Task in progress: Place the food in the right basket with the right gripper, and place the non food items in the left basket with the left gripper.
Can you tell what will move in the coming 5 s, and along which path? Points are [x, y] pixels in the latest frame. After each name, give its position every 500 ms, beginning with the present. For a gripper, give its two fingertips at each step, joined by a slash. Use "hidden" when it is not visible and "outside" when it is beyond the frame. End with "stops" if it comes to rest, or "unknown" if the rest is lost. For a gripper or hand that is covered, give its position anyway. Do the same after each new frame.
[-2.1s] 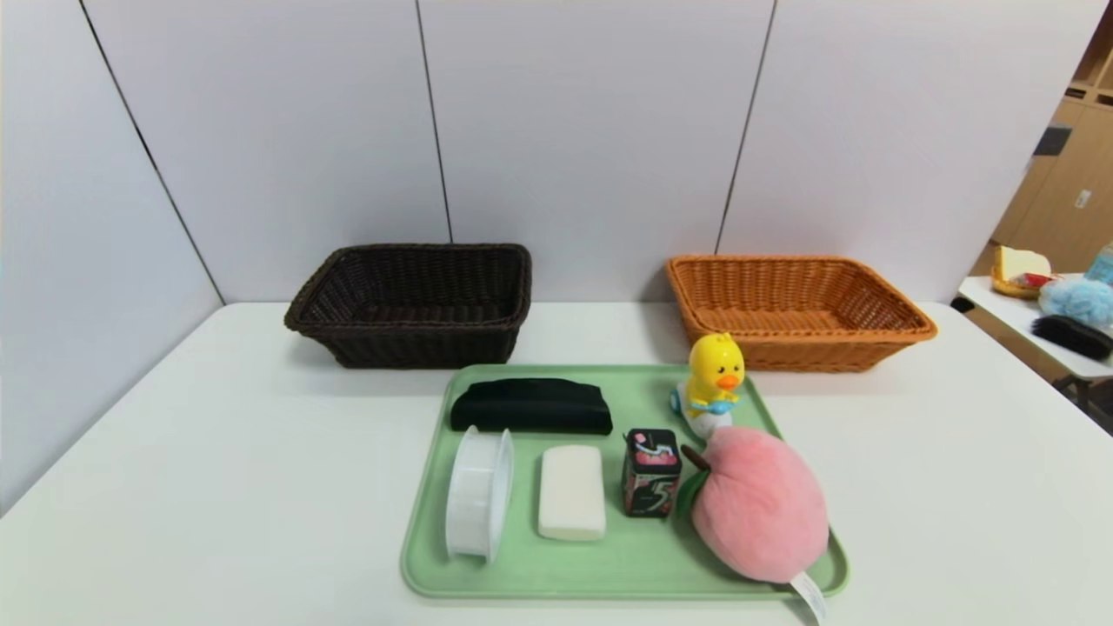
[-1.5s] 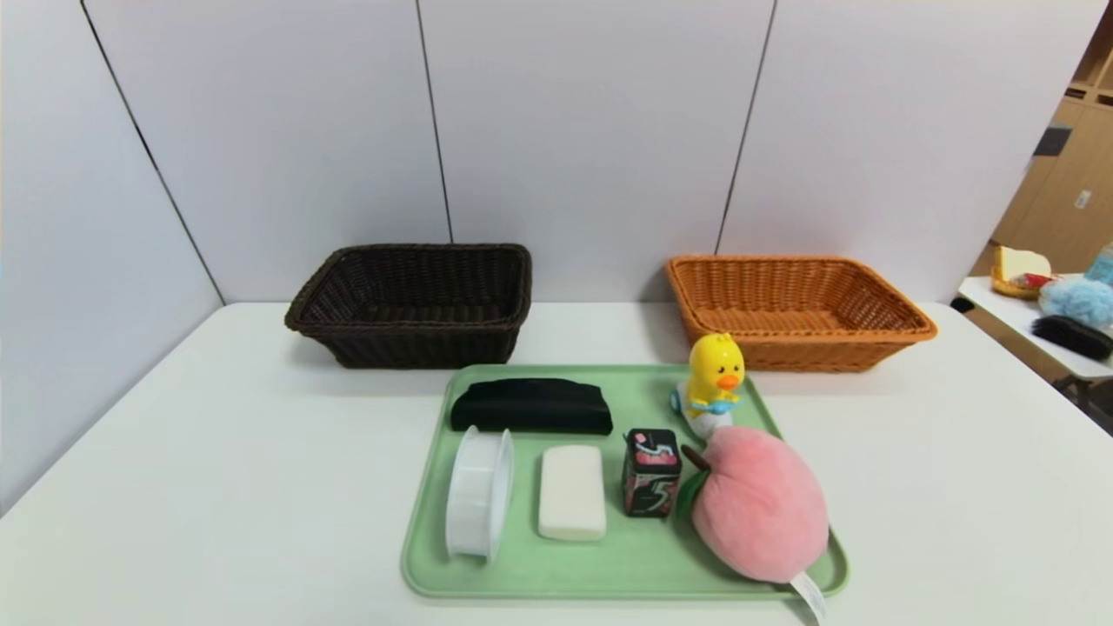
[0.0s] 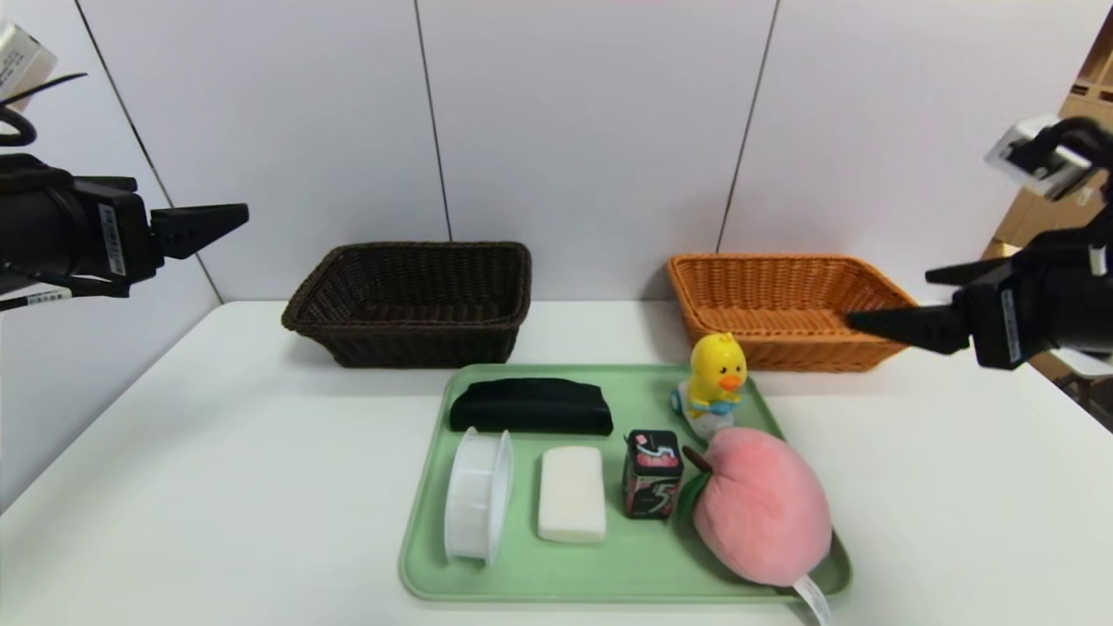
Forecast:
pink plush peach: [758, 504] [758, 504] [758, 504] [758, 504] [755, 502] [751, 498] [763, 492] [840, 367] [895, 259] [874, 256] [836, 279]
robot's left gripper: [115, 191]/[228, 213] [128, 207]/[238, 228] [129, 219]/[238, 240] [126, 223]/[236, 243] [127, 240]/[236, 261] [122, 243]/[233, 264] [119, 244]/[230, 265] [118, 257]/[229, 277] [112, 255]/[224, 276] stops
robot's right gripper: [870, 292]/[949, 254] [830, 422]/[875, 352] [839, 527]/[846, 412] [795, 530]/[804, 426] [760, 560]/[768, 459] [738, 541]/[747, 475] [755, 531]/[760, 488] [825, 404]/[838, 363] [915, 235]/[945, 221] [866, 240]/[895, 234] [828, 269]/[854, 265]

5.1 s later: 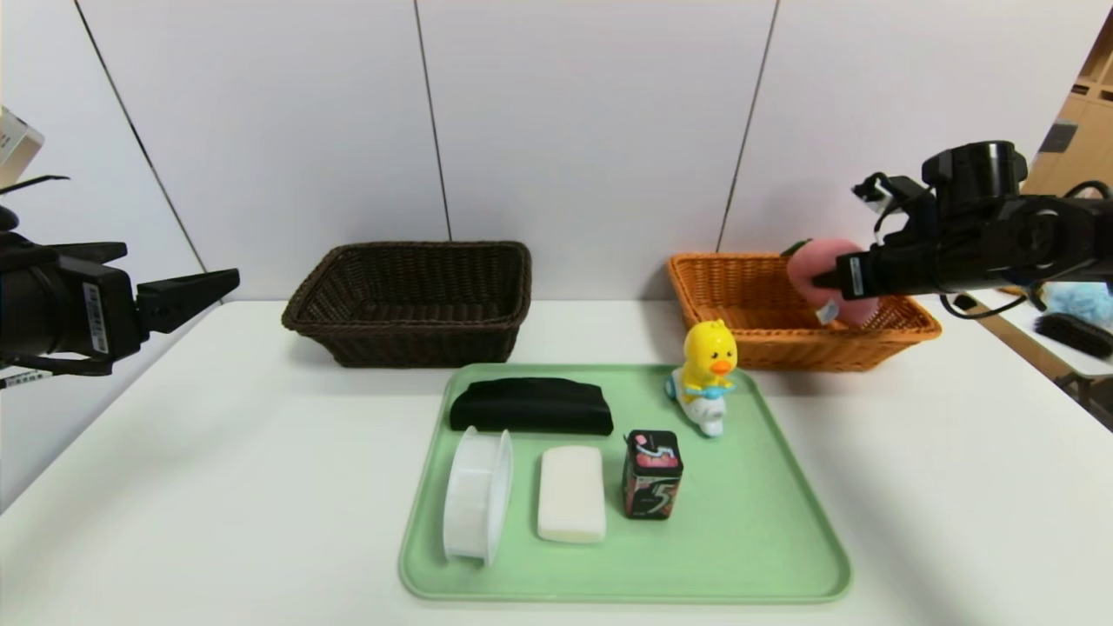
pink plush peach: [831, 282] [831, 282] [831, 287] [829, 301] [816, 307] stops
robot's left gripper: [104, 258]/[218, 279] [104, 258]/[218, 280] [101, 257]/[216, 279] [93, 260]/[210, 283] [90, 263]/[207, 285] [94, 270]/[210, 293] [104, 295]/[217, 317] [108, 306]/[221, 327] [112, 315]/[223, 336] stops
robot's right gripper: [827, 272]/[852, 268] [812, 279]/[854, 273] [818, 272]/[877, 263] [819, 277]/[884, 268] [828, 237]/[901, 226] [803, 224]/[882, 203] [781, 402]/[833, 334] [732, 498]/[774, 415] [664, 500]/[707, 426] [626, 505]/[668, 438] [611, 487]/[655, 425]

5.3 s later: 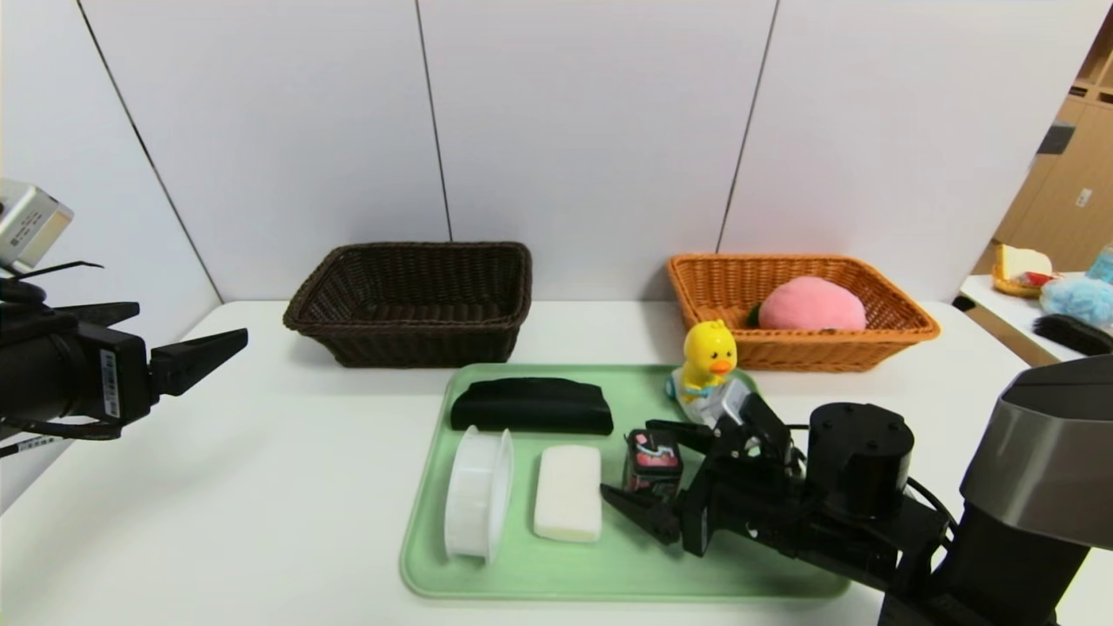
black chewing gum container: [650, 473] [659, 452] [707, 372] [816, 225] [827, 211] [776, 242] [748, 275] [735, 298] [737, 311] stops
robot's right gripper: [609, 481]/[653, 421] [625, 464]/[644, 437] [636, 437]/[655, 410] [765, 222]/[793, 207] [826, 187]/[854, 181] [754, 238]/[779, 232] [719, 281]/[744, 276] [713, 290]/[737, 285] [705, 286]/[748, 278] [724, 221]/[786, 210] [745, 298]/[816, 281]

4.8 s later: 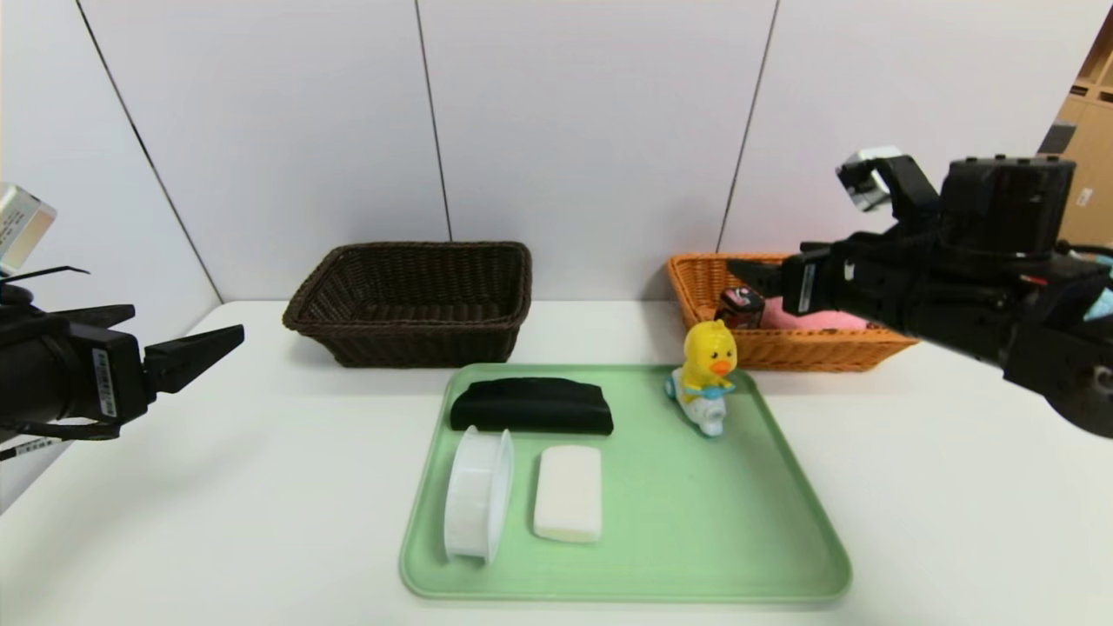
yellow toy duck on scooter: [704, 377] [704, 377] [704, 377] [704, 377] [704, 377] [704, 377] [704, 377] [717, 363] [697, 270] [630, 167] [547, 192]
robot's left gripper: [112, 319]/[223, 334] [107, 328]/[220, 343] [102, 329]/[216, 344] [99, 332]/[213, 348] [97, 335]/[211, 351] [95, 336]/[210, 352] [94, 335]/[209, 352] [94, 335]/[209, 352] [94, 336]/[209, 352] [92, 342]/[207, 358] [85, 350]/[202, 367]
robot's right gripper: [740, 243]/[810, 230] [739, 358]/[809, 335] [707, 417]/[774, 390] [682, 404]/[746, 381] [667, 394]/[728, 374] [665, 392]/[725, 374] [680, 385]/[711, 375] [685, 379]/[717, 368] [643, 283]/[681, 266] [560, 175]/[605, 161] [489, 208]/[530, 195]

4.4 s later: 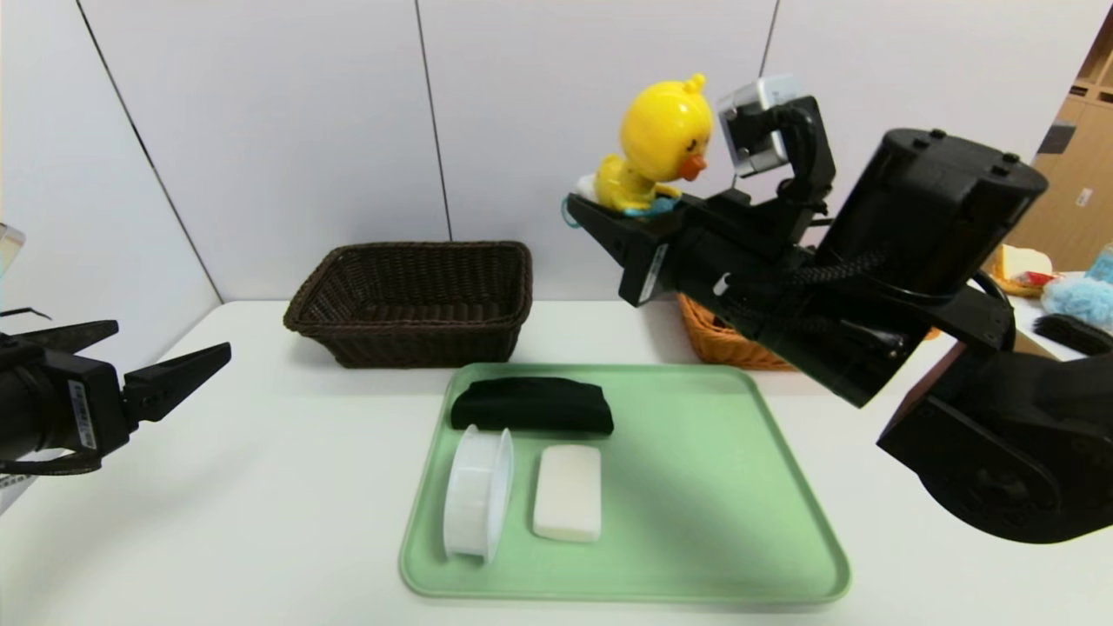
yellow toy duck on scooter: [647, 162] [564, 187] [492, 213] [490, 242] [477, 276] [459, 295] [449, 294] stops
robot's left gripper: [93, 338]/[208, 355] [88, 350]/[204, 367] [79, 351]/[197, 370] [74, 356]/[193, 376] [77, 356]/[194, 377] [76, 355]/[194, 376] [74, 353]/[193, 373] [72, 342]/[191, 362] [125, 336]/[232, 355] [210, 282]/[306, 302] [347, 347]/[446, 375]
robot's right gripper: [580, 180]/[624, 167] [498, 200]/[540, 187] [466, 229]/[503, 214] [473, 273]/[504, 257] [474, 278]/[508, 261] [468, 259]/[521, 233] [506, 182]/[576, 159] [737, 128]/[831, 106] [1063, 238]/outside outside outside

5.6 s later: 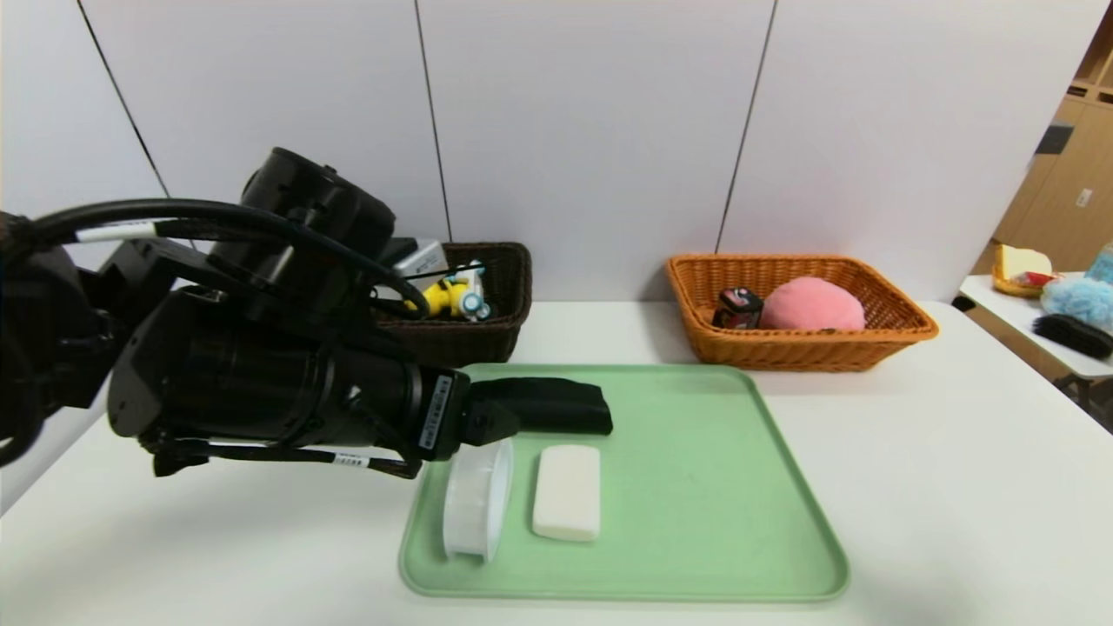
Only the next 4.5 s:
white round plastic container: [478, 494] [478, 494] [478, 494] [477, 494] [473, 495] [463, 480] [438, 412] [364, 267] [355, 243] [367, 264]
robot's left gripper: [413, 398]/[506, 420] [437, 419]/[526, 441] [431, 452]/[519, 483] [452, 450]/[538, 483] [472, 468]/[504, 481] [463, 462]/[491, 475] [433, 386]/[461, 399] [352, 247]/[381, 259] [348, 230]/[375, 240] [363, 252]/[386, 261]
robot's right gripper: outside outside outside outside outside outside [1110, 394]/outside [1076, 399]/outside [1058, 399]/outside [1055, 404]/outside

